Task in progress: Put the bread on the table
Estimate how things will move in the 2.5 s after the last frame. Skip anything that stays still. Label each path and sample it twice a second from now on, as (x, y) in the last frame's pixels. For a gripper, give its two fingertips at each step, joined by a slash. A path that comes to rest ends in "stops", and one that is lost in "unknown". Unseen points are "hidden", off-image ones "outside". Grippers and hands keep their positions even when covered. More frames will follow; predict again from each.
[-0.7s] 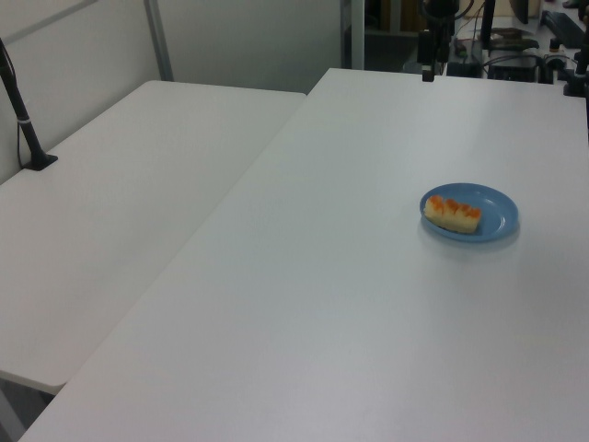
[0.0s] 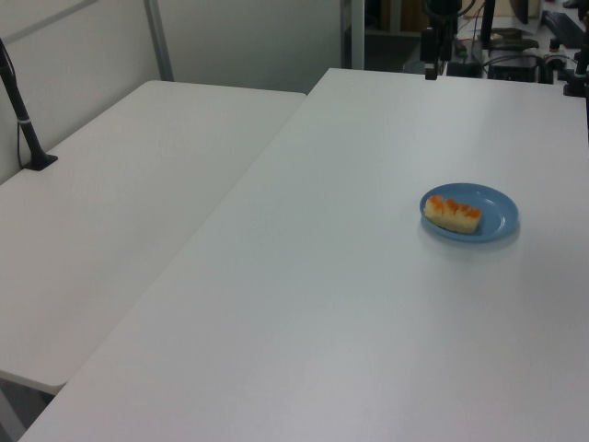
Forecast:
bread with orange crust: (453, 215) (453, 215) (453, 215) (451, 210) (435, 182) (375, 167)
gripper: (444, 61)/(431, 79) (452, 88)/(442, 107) (459, 158)/(453, 180) (457, 206)/(451, 227) (447, 190)/(444, 202) (377, 155)/(372, 167)

